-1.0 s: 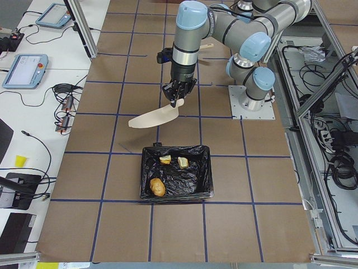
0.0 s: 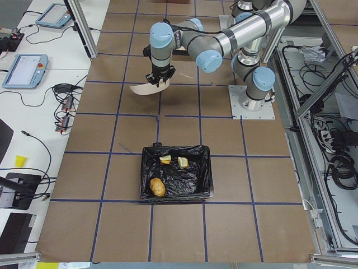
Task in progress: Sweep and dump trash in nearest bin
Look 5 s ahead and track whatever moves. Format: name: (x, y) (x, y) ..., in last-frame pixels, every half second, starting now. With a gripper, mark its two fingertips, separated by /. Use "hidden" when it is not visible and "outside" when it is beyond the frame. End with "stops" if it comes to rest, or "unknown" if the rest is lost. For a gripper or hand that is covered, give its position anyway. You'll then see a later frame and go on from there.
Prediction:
beige dustpan: (149, 88) (144, 80) (138, 71) (134, 63) (132, 56) (135, 52) (138, 49) (140, 49) (143, 49) (146, 50) (146, 50)
robot's left gripper: (158, 87)/(164, 84) (155, 77)/(160, 75) (150, 67)/(154, 64) (147, 58)/(151, 54) (147, 49)/(150, 46) (151, 44)/(153, 41) (154, 42)/(156, 38) (158, 43)/(159, 39) (164, 44)/(165, 41) (163, 47)/(166, 39) (158, 51)/(160, 41)

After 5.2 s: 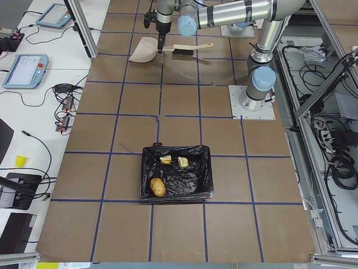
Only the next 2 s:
robot's left gripper: (160, 53)/(162, 42) (167, 42)/(169, 31) (169, 37)/(171, 26) (172, 36)/(173, 26) (173, 36)/(174, 26)

